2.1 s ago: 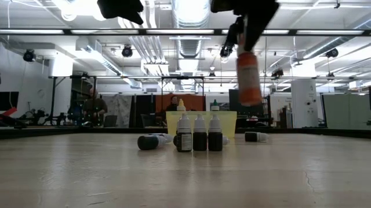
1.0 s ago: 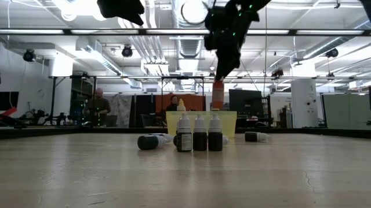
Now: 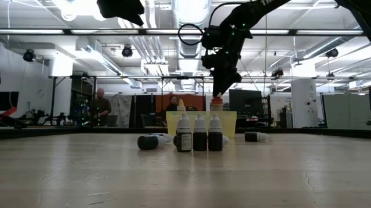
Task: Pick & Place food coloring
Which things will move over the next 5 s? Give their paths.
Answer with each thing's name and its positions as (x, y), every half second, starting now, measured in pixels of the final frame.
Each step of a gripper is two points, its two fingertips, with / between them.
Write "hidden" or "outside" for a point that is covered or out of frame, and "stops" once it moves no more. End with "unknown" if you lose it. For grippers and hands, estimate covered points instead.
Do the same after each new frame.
orange food coloring bottle: (217, 107) (218, 108) (218, 111) (218, 115) stops
robot's left gripper: (142, 23)/(144, 15) (142, 23)/(144, 15) (142, 23)/(144, 15) (142, 23)/(144, 15) (142, 23)/(144, 15) (142, 23)/(144, 15) (142, 23)/(144, 15) (142, 23)/(144, 15) (142, 24)/(144, 15) (133, 31)/(134, 24) (133, 31)/(134, 24)
robot's right gripper: (215, 96)/(217, 97) (216, 97)/(220, 98) (215, 100)/(219, 101) (215, 107)/(219, 107) (213, 106)/(220, 108) (214, 97)/(222, 99) (218, 66)/(223, 73) (228, 43)/(228, 53) (232, 64)/(231, 73) (266, 85)/(263, 93) (242, 91)/(241, 98)

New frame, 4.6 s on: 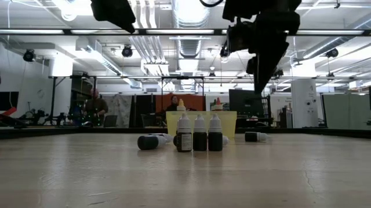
small dark dropper bottle: hidden hidden hidden hidden hidden hidden hidden hidden (207, 114) (205, 75) (201, 86)
robot's right gripper: (260, 86)/(257, 93) (233, 91)/(233, 98) (221, 91)/(222, 98) (213, 102)/(215, 108) (215, 117)/(217, 122) (210, 120)/(211, 125) (210, 128)/(211, 132) (212, 130)/(213, 132) (214, 115)/(214, 116) (203, 63)/(204, 64) (204, 62)/(205, 64)

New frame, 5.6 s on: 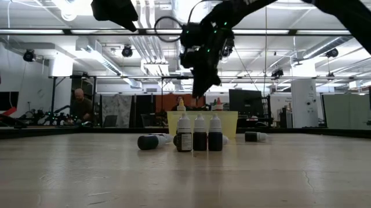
small dark dropper bottle: (195, 99) (190, 112) hidden hidden hidden hidden hidden hidden hidden hidden hidden
robot's right gripper: (195, 98)/(196, 99) (184, 108)/(186, 109) (185, 115)/(187, 116) (184, 119)/(186, 120) (184, 120)/(186, 121) (182, 120)/(183, 121) (185, 124)/(186, 124) (185, 126)/(187, 126) (184, 126)/(188, 126) (183, 105)/(188, 108) (192, 65)/(194, 72)

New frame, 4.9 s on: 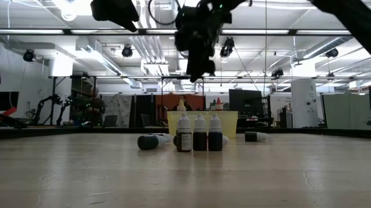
small dark dropper bottle: (256, 137) (256, 137) (256, 137) (256, 137) (256, 137) (256, 137) (256, 137) (256, 137) (256, 137) (257, 136) (255, 119)
robot's right gripper: (189, 73)/(192, 80) (214, 48)/(214, 57) (265, 89)/(261, 96) (264, 123)/(262, 125) (261, 122)/(260, 124) (266, 124)/(265, 127) (274, 131)/(271, 132) (270, 142)/(266, 141) (260, 144)/(258, 143) (261, 143)/(260, 143) (262, 127)/(261, 127)

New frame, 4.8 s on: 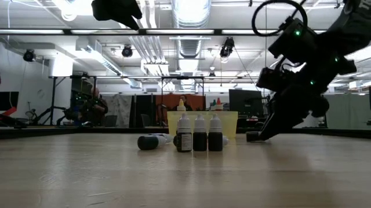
small dark dropper bottle: (257, 136) (250, 99) (234, 84) (223, 88) (217, 103) (216, 111) (216, 111) (215, 106) (225, 79) (233, 50) (241, 21)
robot's left gripper: (137, 28)/(141, 20) (138, 27)/(141, 19) (138, 27)/(141, 20) (138, 28)/(141, 20) (137, 28)/(140, 20) (137, 28)/(140, 20) (137, 28)/(140, 20) (137, 28)/(141, 20) (140, 25)/(144, 17) outside outside
robot's right gripper: (260, 139)/(260, 139) (251, 94)/(251, 96) (235, 73)/(235, 75) (223, 85)/(223, 86) (216, 103)/(216, 104) (219, 113)/(219, 113) (219, 112)/(219, 113) (218, 107)/(218, 107) (228, 78)/(228, 79) (244, 14)/(244, 17) (246, 6)/(246, 9)

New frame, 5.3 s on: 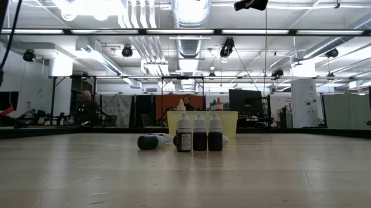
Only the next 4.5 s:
robot's left gripper: outside (219, 2)/outside (224, 7)/outside (230, 18)/(240, 2) outside outside outside outside outside outside
robot's right gripper: (247, 4)/(246, 8) (248, 1)/(247, 5) outside/(247, 3) outside/(249, 1) outside outside outside stops

